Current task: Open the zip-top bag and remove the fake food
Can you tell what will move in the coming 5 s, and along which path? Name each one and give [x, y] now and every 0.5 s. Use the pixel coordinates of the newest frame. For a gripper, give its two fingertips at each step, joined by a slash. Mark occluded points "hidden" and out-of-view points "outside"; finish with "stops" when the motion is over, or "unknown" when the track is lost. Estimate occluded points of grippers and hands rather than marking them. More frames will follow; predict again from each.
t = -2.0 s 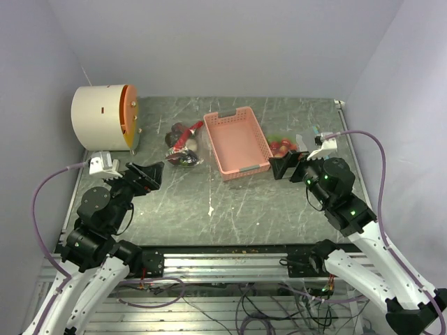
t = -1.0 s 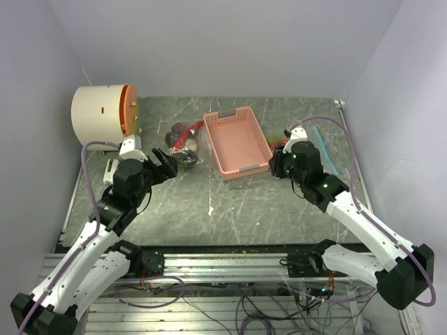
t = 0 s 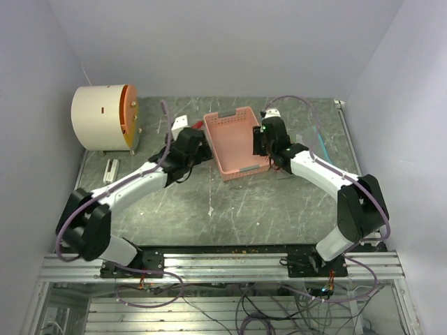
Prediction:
pink plastic basket: [237, 143] [237, 143] [238, 143] [242, 144] [231, 130] [195, 106] [167, 95] [157, 91] [162, 95] [181, 106] [195, 121]
orange-zipper bag of fake vegetables: [191, 144] [191, 144] [191, 144] [191, 144] [191, 144] [190, 144] [190, 144] [190, 144] [204, 143] [244, 144] [271, 145]
robot's left gripper: [187, 156]/[207, 150] [194, 157]/[214, 152] [210, 150]/[222, 148] [214, 148]/[214, 148] [203, 133]/[203, 133] [157, 116]/[157, 116] [140, 110]/[140, 110] [128, 107]/[128, 107] [129, 109]/[129, 109] [151, 113]/[151, 113] [167, 125]/[167, 125]
robot's right gripper: [254, 145]/[263, 145] [272, 146]/[286, 148] [281, 147]/[296, 151] [284, 151]/[301, 157] [281, 150]/[297, 155] [238, 149]/[253, 150] [204, 164]/[222, 159] [193, 167]/[205, 160] [206, 160]/[206, 160] [245, 143]/[246, 143] [287, 137]/[288, 137]

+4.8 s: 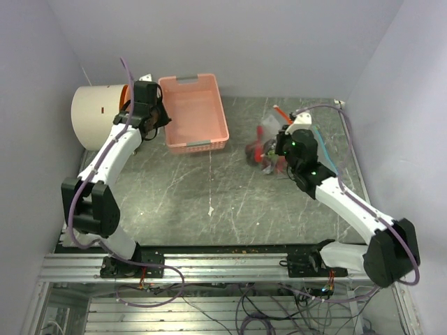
pink plastic basket: [193, 113] [198, 137] [196, 140] [196, 140] [196, 140] [195, 139] [186, 132] [177, 126] [171, 122] stops
orange-zipper bag of fake vegetables: [271, 144] [270, 149] [269, 149] [269, 149] [269, 149] [269, 149] [268, 150] [267, 150] [264, 150] [256, 149] [249, 149]
robot's left gripper: [165, 119]/[165, 119] [173, 139]/[173, 139] [166, 143]/[174, 140] [191, 125]/[202, 123] [213, 146]/[230, 147] [223, 156]/[226, 156] [213, 150]/[213, 150] [193, 139]/[193, 139] [194, 140]/[200, 140] [190, 133]/[210, 135] [217, 158]/[237, 164]
robot's right gripper: [277, 135]/[278, 135] [284, 143]/[285, 143] [282, 144]/[283, 144] [283, 144]/[283, 144] [283, 144]/[284, 144] [283, 145]/[284, 145] [282, 146]/[283, 146] [281, 147]/[282, 147] [280, 148]/[281, 148] [265, 146]/[266, 146] [250, 146]/[251, 145]

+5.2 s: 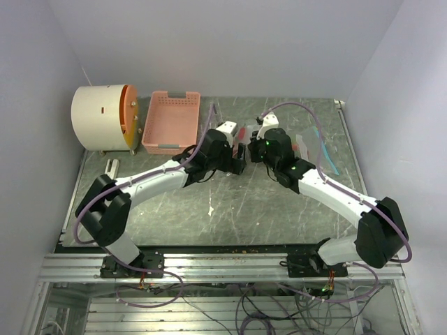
orange-zipper bag of fake vegetables: [245, 149] [244, 149] [242, 149] [238, 154] [236, 157] [240, 154] [262, 128] [259, 131] [240, 153] [236, 157] [232, 162]
robot's left gripper: [226, 159]/[245, 165] [246, 156]/[246, 156] [240, 158]/[240, 158] [233, 162]/[233, 162] [234, 166]/[234, 166] [234, 167]/[234, 167] [226, 164]/[241, 172] [221, 149]/[239, 156] [199, 160]/[214, 154] [208, 158]/[219, 150] [205, 159]/[216, 151]
robot's right gripper: [248, 146]/[249, 146] [245, 145]/[253, 143] [277, 124]/[299, 129] [268, 134]/[276, 143] [256, 132]/[262, 141] [254, 141]/[254, 142] [259, 125]/[259, 126] [244, 129]/[244, 129] [241, 158]/[241, 158] [233, 163]/[233, 163] [223, 170]/[223, 170]

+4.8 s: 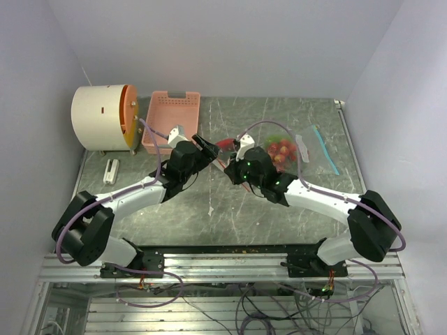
orange-zipper bag of fake vegetables: [234, 161] [231, 162] [229, 160] [226, 156] [223, 159] [225, 166] [227, 169] [230, 167] [230, 169] [231, 176] [230, 178]
robot's left gripper: [206, 156]/[218, 147] [209, 157]/[209, 157] [215, 141]/[215, 141] [233, 127]/[233, 127] [228, 142]/[228, 142] [229, 149]/[229, 149] [230, 151]/[230, 151] [232, 149]/[232, 149] [237, 134]/[242, 150] [246, 146]/[247, 160] [249, 149]/[249, 153]
robot's right gripper: [225, 170]/[226, 170] [218, 172]/[219, 172] [222, 166]/[232, 161] [256, 139]/[270, 136] [248, 144]/[261, 130] [243, 149]/[248, 135] [244, 144]/[244, 143] [245, 146]/[245, 145] [245, 148]/[245, 148] [244, 156]/[244, 156] [243, 158]/[243, 157]

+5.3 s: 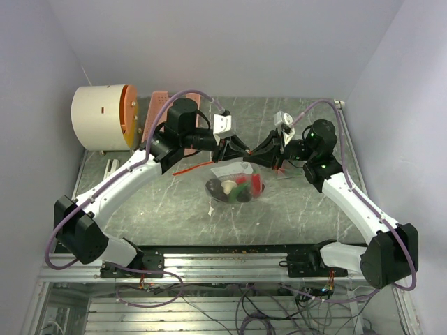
orange-zipper bag of fake vegetables: [230, 177] [233, 176] [236, 175] [252, 158] [253, 143] [243, 141] [234, 143] [234, 151] [243, 152] [248, 151] [250, 151]
robot's left gripper: [249, 151]/[249, 155] [249, 154]/[249, 154] [238, 151]/[238, 151] [229, 157]/[229, 157] [213, 169]/[213, 169] [205, 164]/[205, 164] [208, 164]/[208, 164] [225, 172]/[225, 172] [231, 171]/[231, 171] [237, 172]/[237, 172] [240, 174]/[240, 174]
robot's right gripper: [243, 159]/[243, 158] [243, 158]/[243, 158] [245, 151]/[245, 151] [250, 127]/[250, 127] [261, 103]/[261, 102] [245, 101]/[245, 101] [233, 113]/[233, 113] [254, 134]/[267, 131] [268, 153]/[284, 160] [284, 149]/[300, 158] [260, 157]/[270, 165]

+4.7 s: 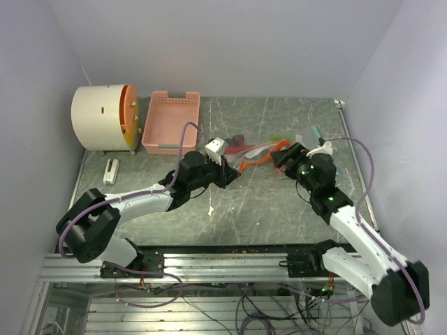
orange-zipper bag of fake vegetables: [249, 151] [250, 151] [252, 141] [285, 135] [305, 167] [294, 176] [288, 166] [281, 162] [272, 165] [267, 166] [266, 150]
robot's left gripper: [239, 173]/[239, 173] [239, 174]/[239, 174] [237, 171]/[239, 172] [219, 154]/[236, 166] [224, 161]/[240, 172] [223, 161]/[239, 173] [216, 160]/[233, 172] [220, 160]/[235, 170] [241, 151]/[257, 161] [258, 156]/[258, 156] [246, 137]/[246, 137]
robot's right gripper: [272, 153]/[285, 161] [258, 156]/[264, 161] [258, 141]/[259, 141] [289, 111]/[289, 112] [313, 144]/[314, 144] [294, 156]/[294, 156] [287, 127]/[288, 127] [277, 142]/[277, 142] [263, 157]/[263, 156] [266, 153]/[266, 153] [278, 138]/[279, 138]

